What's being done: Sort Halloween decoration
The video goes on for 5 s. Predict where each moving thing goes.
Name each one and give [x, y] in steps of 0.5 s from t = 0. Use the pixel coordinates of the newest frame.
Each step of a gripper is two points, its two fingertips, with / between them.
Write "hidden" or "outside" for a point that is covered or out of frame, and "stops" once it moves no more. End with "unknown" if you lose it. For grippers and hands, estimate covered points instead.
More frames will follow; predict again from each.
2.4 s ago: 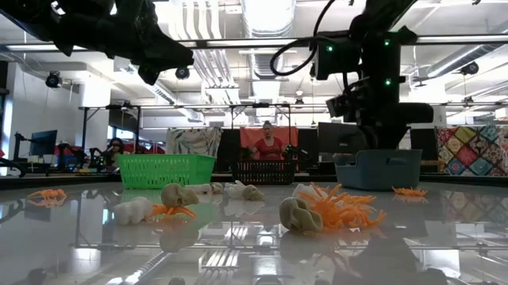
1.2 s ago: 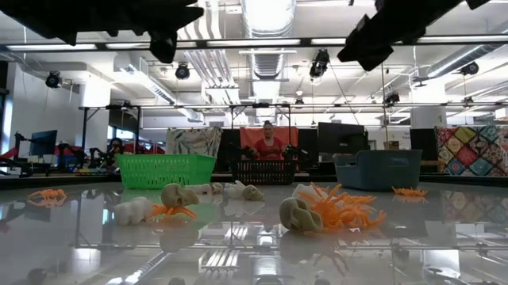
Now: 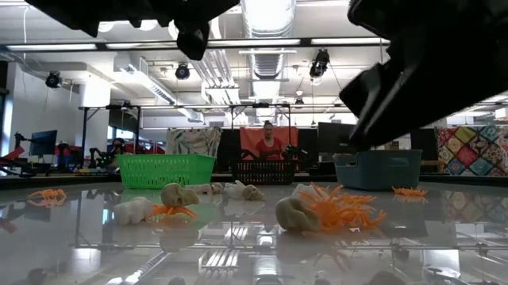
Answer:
beige toy skull: [297, 215] [279, 221] [280, 219] [280, 219] [281, 220] [281, 220] [280, 219] [268, 219] stops
orange toy spider: [348, 215] [348, 215] [347, 215] [344, 216] [331, 216] [324, 215] [325, 215] [336, 234] stops
orange toy spider: [326, 207] [327, 210] [327, 210] [325, 210] [317, 211] [314, 210] [314, 210] [319, 211] stops
orange toy spider: [330, 207] [330, 207] [330, 207] [326, 208] [315, 208] [309, 207] stops
white toy ghost: [310, 198] [310, 198] [310, 198] [308, 198] [299, 199] [297, 199] [297, 199] [295, 201] [298, 203] stops
robot's right gripper: [367, 142]/[356, 146] [379, 123]/[346, 143] [391, 184]/[360, 191] [379, 216]/[351, 214] [359, 227]/[344, 224] [351, 226]/[349, 225] [354, 215]/[351, 215] [352, 212]/[352, 212] [350, 196]/[350, 196] [348, 180]/[348, 180] [342, 158]/[332, 160]

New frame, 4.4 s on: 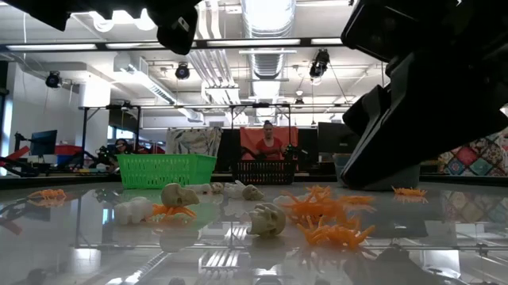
orange toy spider: [321, 209] [321, 209] [321, 209] [321, 209] [321, 209] [324, 206] [327, 199] [344, 140] hidden hidden hidden
robot's left gripper: outside outside outside outside outside outside outside outside outside outside [201, 17]/[198, 13]
robot's right gripper: [348, 180]/[348, 180] [336, 149]/[334, 150] [355, 168]/[318, 163] [350, 163]/[315, 157] [347, 196]/[314, 185] [344, 220]/[321, 210] [335, 210]/[330, 209] [342, 152]/[340, 152] [269, 66]/[269, 66] [283, 105]/[284, 105] [273, 128]/[274, 128]

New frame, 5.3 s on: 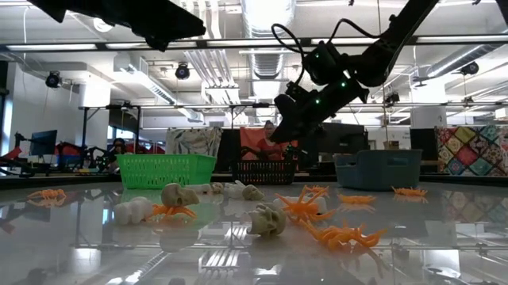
beige toy skull: [216, 188] [216, 188] [216, 188] [216, 188] hidden hidden hidden hidden hidden hidden [185, 126]
robot's left gripper: [205, 32]/[202, 27] [210, 59]/[210, 53] [217, 108]/[217, 107] [226, 112]/[222, 113] [230, 147]/[223, 151] [227, 171]/[221, 178] [222, 186]/[215, 194] [221, 187]/[216, 193] [222, 186]/[219, 190] [231, 141]/[228, 144] [177, 126]/[178, 127]
robot's right gripper: [272, 137]/[276, 138] [274, 116]/[278, 120] [289, 96]/[291, 100] [312, 109]/[313, 114] [307, 84]/[306, 88] stops

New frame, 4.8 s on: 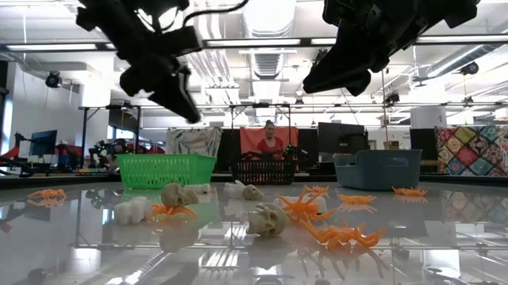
beige toy skull: [194, 118] [171, 137] hidden hidden hidden hidden hidden hidden hidden hidden hidden
robot's left gripper: [196, 119]/[194, 121] [170, 138]/[172, 139] [170, 138]/[173, 139] [190, 121]/[194, 121] [212, 82]/[212, 80] [217, 74]/[217, 71] [218, 71]/[218, 69] [219, 69]/[220, 66] [218, 72]/[218, 70] stops
robot's right gripper: [306, 86]/[306, 89] [306, 86]/[306, 89] [306, 86]/[306, 90] [293, 66]/[293, 71] [329, 96]/[327, 99] [369, 125]/[364, 128] [360, 163]/[356, 162] [363, 184]/[353, 181] [358, 204]/[348, 198] [356, 201]/[352, 199] [351, 184]/[349, 184]

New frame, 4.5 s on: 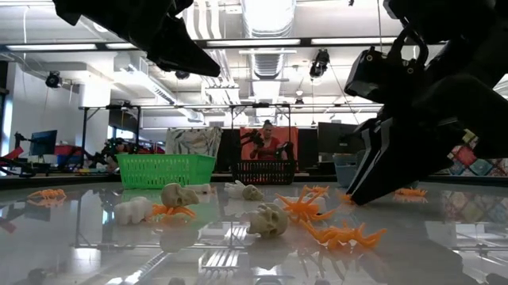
orange toy spider: [410, 192] [410, 192] [410, 192] [410, 192] [410, 192] [410, 192] [410, 192] [407, 192] [404, 192] [401, 193] [399, 193]
robot's right gripper: [356, 201]/[352, 199] [351, 184]/[349, 184] [348, 172]/[348, 172] [334, 139]/[337, 143] [399, 141]/[406, 143] [425, 169]/[441, 168] [406, 192]/[424, 191] [402, 196]/[416, 196] [404, 196]/[415, 196] [401, 170]/[408, 174] [406, 168]/[389, 163]

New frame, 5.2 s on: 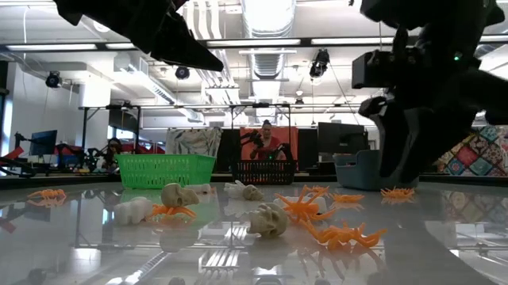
orange toy spider: [398, 193] [397, 192] [394, 187] [392, 181] hidden hidden hidden hidden hidden hidden hidden
robot's left gripper: [221, 68]/[221, 67] [223, 64]/[223, 62] [225, 60]/[225, 57] [225, 60]/[225, 58] [225, 60]/[225, 58] [227, 55]/[227, 52] [226, 57]/[226, 55] [224, 61]/[225, 59] [208, 87]/[211, 83] [165, 113]/[166, 102] [96, 139]/[103, 132]
robot's right gripper: [400, 181]/[383, 175] [409, 209]/[392, 201] [401, 214]/[399, 213] [393, 190]/[391, 189] [369, 145]/[368, 145] [286, 87]/[286, 88] [269, 130]/[269, 130] [262, 136]/[267, 137] [259, 120]/[267, 123] [258, 95]/[264, 99] [262, 81]/[265, 86]

